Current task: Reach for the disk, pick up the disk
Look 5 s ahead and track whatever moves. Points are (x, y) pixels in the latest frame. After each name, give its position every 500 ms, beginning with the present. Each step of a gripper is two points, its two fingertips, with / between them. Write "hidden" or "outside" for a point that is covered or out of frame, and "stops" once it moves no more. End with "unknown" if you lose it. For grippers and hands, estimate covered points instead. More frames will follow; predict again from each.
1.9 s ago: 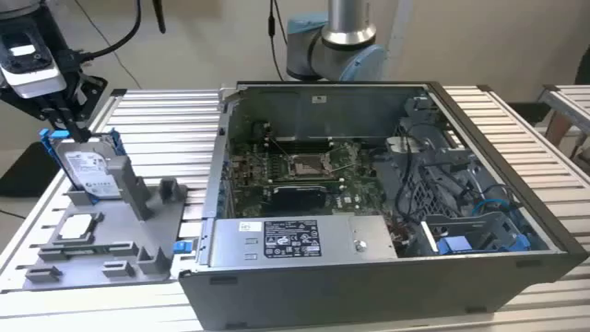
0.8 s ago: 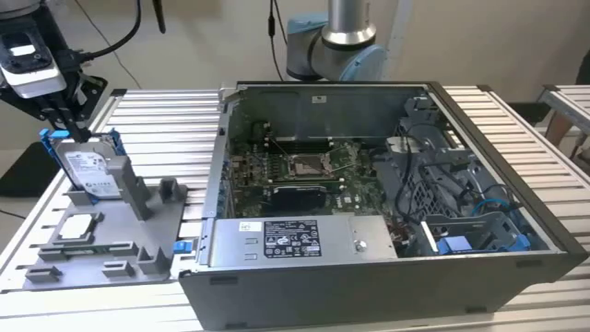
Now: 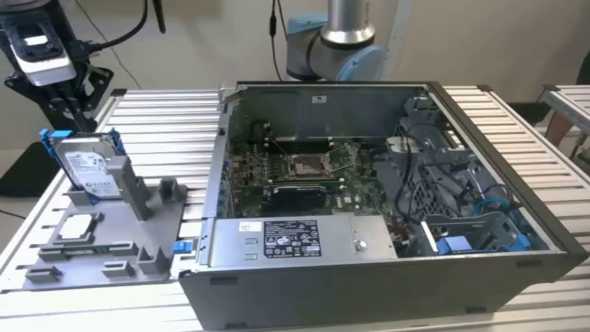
gripper: (93, 137)/(93, 137) (95, 133)/(95, 133) (89, 132)/(89, 132) (80, 132)/(80, 132) (70, 132)/(70, 132) (62, 132)/(62, 132) (57, 131)/(57, 131) stops

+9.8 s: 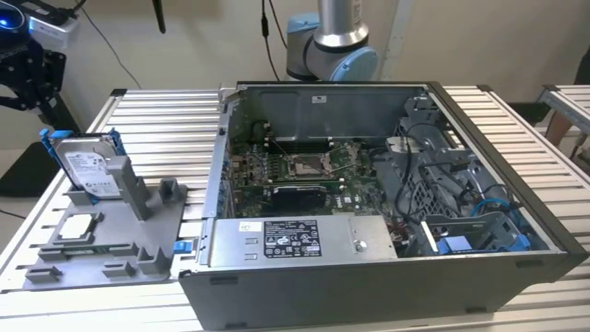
gripper: (56, 131)/(56, 131) (56, 131)/(56, 131) (56, 131)/(56, 131) (56, 131)/(56, 131) (56, 131)/(56, 131) (65, 109)/(36, 143) (65, 108)/(36, 143) (64, 109)/(38, 143) (64, 111)/(41, 146) (68, 116)/(47, 150) (72, 120)/(51, 154)

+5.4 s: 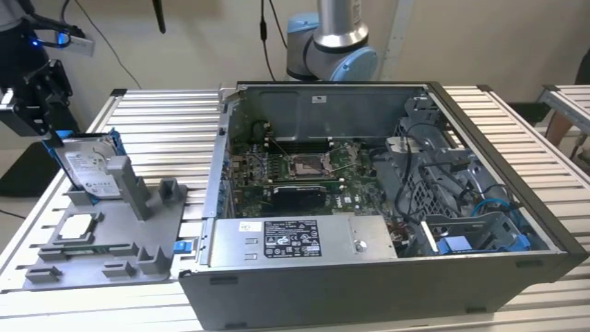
gripper: (74, 123)/(54, 158) (76, 128)/(57, 162) (79, 132)/(60, 166) (81, 136)/(63, 170) (83, 140)/(66, 174) (85, 144)/(68, 178) (87, 147)/(71, 182) (88, 149)/(72, 184) (88, 149)/(72, 184) (89, 150)/(73, 185) (87, 160)/(78, 179)

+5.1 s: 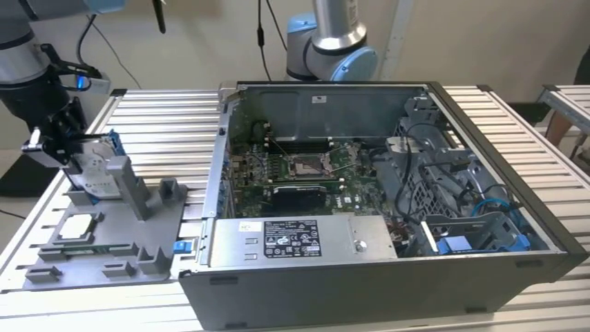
hard disk in blue caddy: (93, 166) (93, 166) (94, 166) (94, 165) (94, 165) (93, 163) (91, 159) (88, 154) (85, 147) (81, 140) (77, 131)
gripper: (85, 172)/(85, 172) (85, 172)/(85, 172) (85, 172)/(85, 172) (85, 172)/(85, 172) (84, 171)/(84, 171) (83, 169)/(83, 169) (81, 165)/(81, 165) (77, 160)/(77, 160) (73, 153)/(73, 153) (68, 145)/(68, 145) (62, 137)/(62, 137)

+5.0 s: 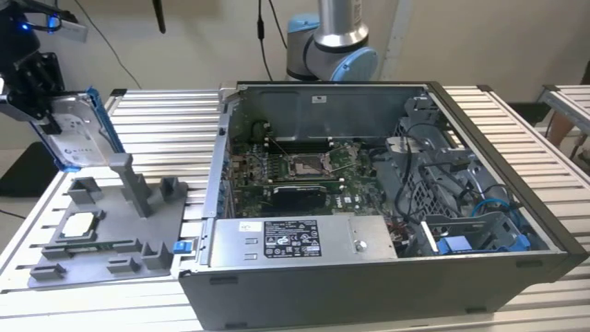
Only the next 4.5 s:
hard disk in blue caddy: (77, 131) (72, 120) (66, 109) (61, 99) (54, 85) (47, 71) (40, 56) (32, 41) (26, 30) (28, 29)
gripper: (62, 137)/(62, 137) (56, 128)/(56, 128) (49, 116)/(49, 116) (41, 104)/(41, 104) (32, 91)/(32, 91) (23, 76)/(23, 76) (12, 60)/(12, 60) (1, 43)/(1, 43) outside outside

